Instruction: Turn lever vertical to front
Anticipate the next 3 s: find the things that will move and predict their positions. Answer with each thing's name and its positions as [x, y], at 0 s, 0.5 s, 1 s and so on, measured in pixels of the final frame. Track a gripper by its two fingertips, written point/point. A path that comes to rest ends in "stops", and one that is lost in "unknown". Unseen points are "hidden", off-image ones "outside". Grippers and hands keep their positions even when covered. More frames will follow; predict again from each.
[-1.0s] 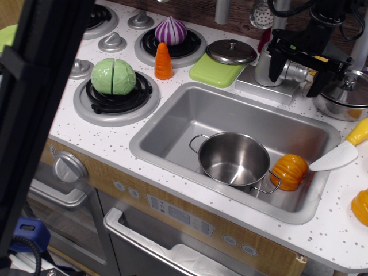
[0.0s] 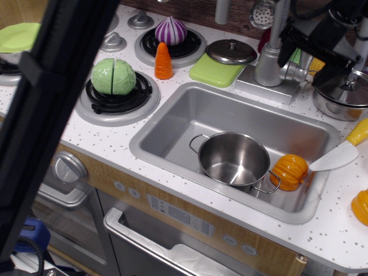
grey faucet lever: [306, 57] [306, 57] [306, 57] [304, 61] [302, 64] [298, 75] [296, 82]
black robot gripper: [281, 66]/[315, 85] [283, 52]/[317, 71] [285, 39]/[320, 55] [290, 46]/[317, 59] [295, 54]/[315, 63] [294, 75]/[310, 81] [299, 90]/[307, 93]

